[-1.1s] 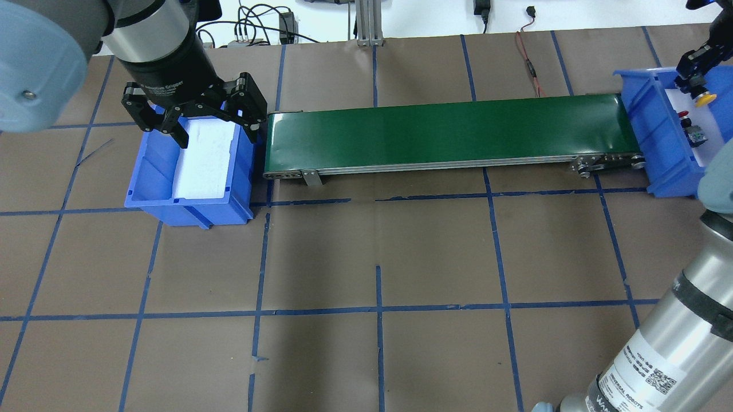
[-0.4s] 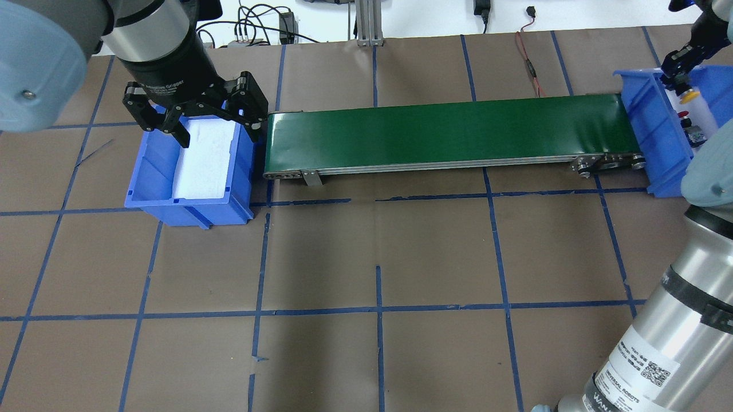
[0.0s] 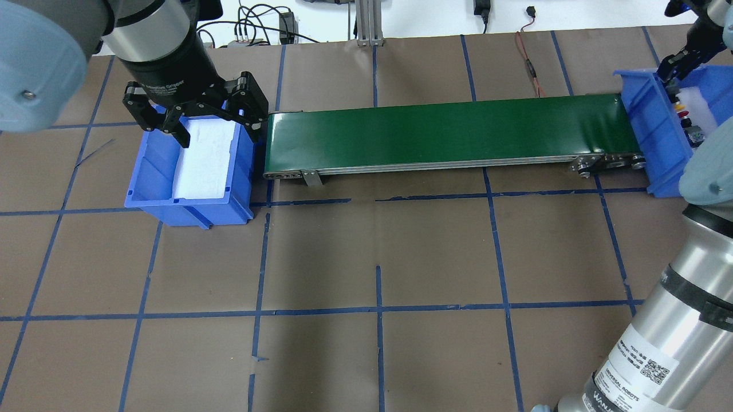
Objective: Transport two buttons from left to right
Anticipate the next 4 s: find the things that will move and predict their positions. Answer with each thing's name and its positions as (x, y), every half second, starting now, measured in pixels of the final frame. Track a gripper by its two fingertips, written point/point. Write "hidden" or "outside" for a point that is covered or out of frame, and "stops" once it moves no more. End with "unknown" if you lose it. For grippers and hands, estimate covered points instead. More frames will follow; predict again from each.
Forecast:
robot's right gripper: (665, 83)/(683, 75) (668, 77)/(699, 63) (659, 57)/(695, 43) (576, 49)/(622, 39) (497, 89)/(550, 83) (498, 104)/(555, 98) (502, 121)/(560, 116) (503, 116)/(562, 111) (498, 116)/(556, 113)

